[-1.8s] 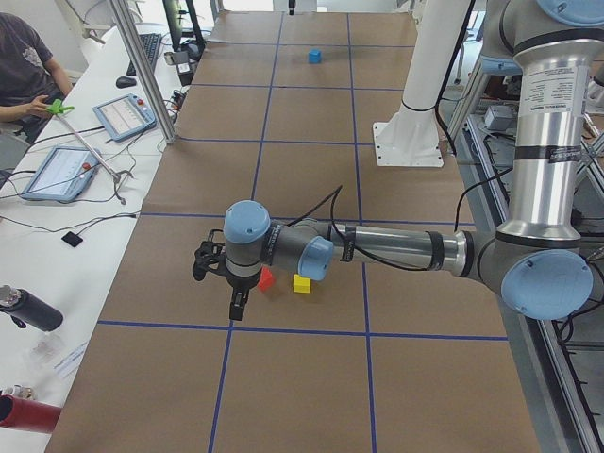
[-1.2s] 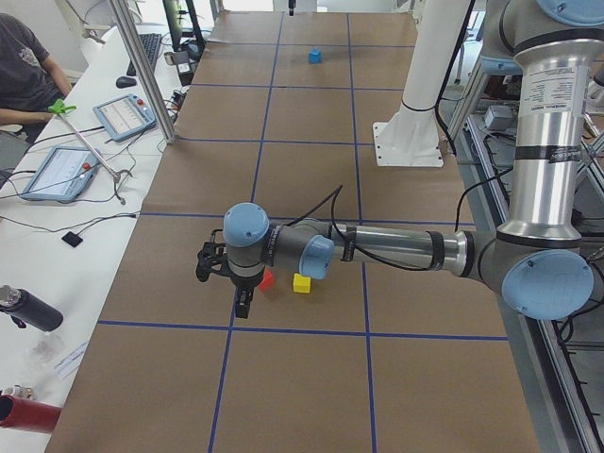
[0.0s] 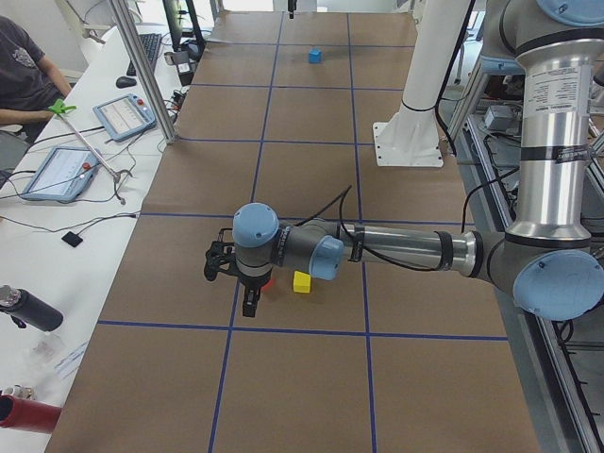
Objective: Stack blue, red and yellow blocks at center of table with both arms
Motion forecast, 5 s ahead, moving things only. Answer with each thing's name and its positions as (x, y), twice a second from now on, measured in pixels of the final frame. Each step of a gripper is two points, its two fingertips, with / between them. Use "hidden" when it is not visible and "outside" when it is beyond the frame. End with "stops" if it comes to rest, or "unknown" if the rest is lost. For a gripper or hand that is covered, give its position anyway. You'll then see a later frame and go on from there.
blue block: (314, 57) (314, 57) (314, 57) (314, 57) (314, 57) (314, 57) (314, 57) (313, 57) (304, 62) (289, 75) (282, 95)
robot's right gripper: (293, 21)/(295, 13) (293, 22)/(295, 14) (297, 27)/(298, 20) (308, 37)/(310, 30) (314, 46)/(316, 38) (313, 54)/(317, 46) (312, 57)/(316, 49) (312, 61)/(316, 54) (305, 62)/(308, 58) (286, 78)/(289, 73) (282, 104)/(284, 98)

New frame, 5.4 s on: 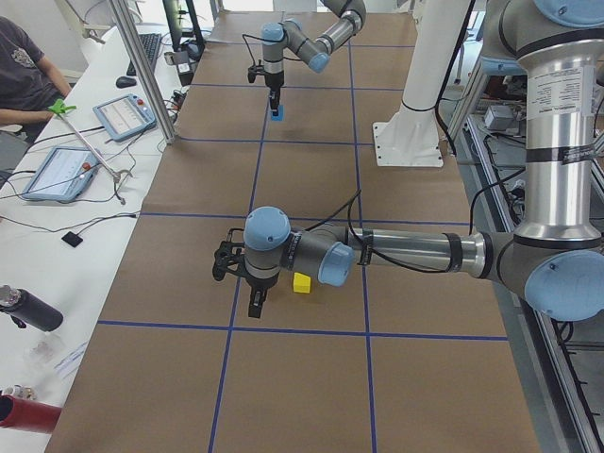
blue block: (277, 112) (279, 119) (282, 126) (285, 133) (283, 135) (282, 137) stops
robot's left gripper: (256, 311)/(264, 279) (256, 311)/(264, 279) (256, 311)/(264, 279) (257, 311)/(264, 279) (257, 311)/(264, 279) (256, 311)/(264, 279) (256, 311)/(264, 279) (256, 311)/(264, 279) (259, 308)/(265, 277) (259, 292)/(261, 266) (260, 285)/(254, 260)
robot's right gripper: (277, 118)/(278, 111) (282, 130)/(283, 123) (284, 134)/(286, 127) (285, 137)/(287, 130) (283, 139)/(285, 132) (282, 141)/(284, 133) (282, 141)/(284, 134) (281, 142)/(283, 132) (279, 139)/(282, 127) (286, 114)/(289, 104) (290, 105)/(294, 95)

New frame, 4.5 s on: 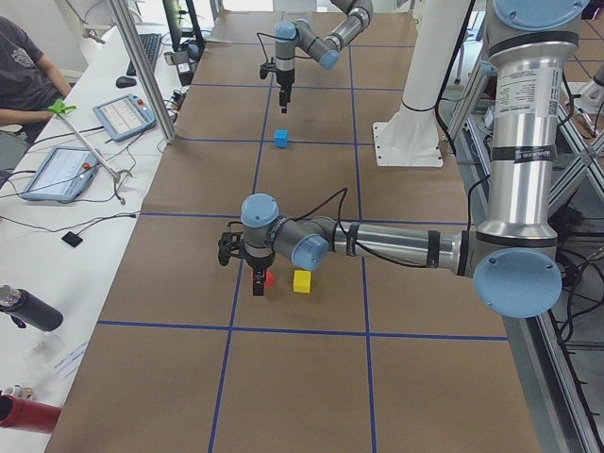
red block: (264, 278) (264, 278) (263, 278) (262, 278) (258, 254) (254, 231) (257, 196) (276, 138) (277, 124) stops
robot's left gripper: (259, 293)/(262, 266) (259, 286)/(254, 261) (266, 281)/(258, 259) (270, 286)/(262, 264) (268, 286)/(261, 266) (266, 268)/(262, 256) (263, 196)/(261, 184) (280, 143)/(281, 133) (280, 126)/(282, 117) (279, 129)/(282, 121) (280, 130)/(284, 122)
robot's right gripper: (285, 115)/(289, 105) (290, 105)/(294, 95) (289, 101)/(293, 91) (289, 100)/(293, 90) (288, 98)/(293, 88) (288, 97)/(293, 87) (291, 89)/(296, 79) (293, 74)/(296, 63) (297, 67)/(299, 57) stops

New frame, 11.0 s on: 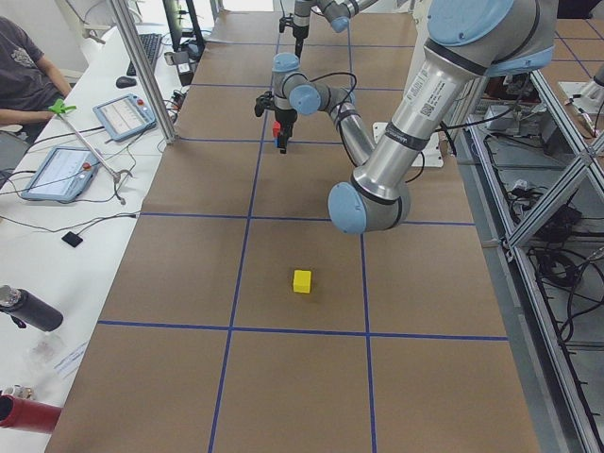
yellow block: (302, 281) (302, 281) (302, 281) (302, 281) (302, 281) (302, 281) (302, 281) (302, 281) (299, 272) (291, 229) (282, 159)
robot's left gripper: (283, 153)/(289, 138) (279, 211)/(288, 193) (277, 275)/(288, 253) (286, 291)/(295, 267) (288, 288)/(294, 264) (291, 290)/(296, 265) (296, 290)/(301, 266) (299, 290)/(303, 267) (300, 289)/(303, 273) (287, 239)/(290, 226) (284, 154)/(285, 144)

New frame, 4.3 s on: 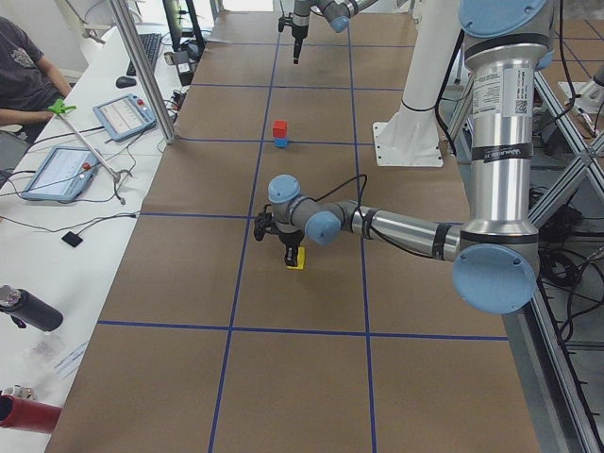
yellow block: (295, 258) (283, 171) (280, 147) (277, 130) (275, 116) stops
robot's left gripper: (294, 265)/(297, 252) (281, 177)/(283, 166) (281, 128)/(282, 119) (276, 121)/(277, 112) stops

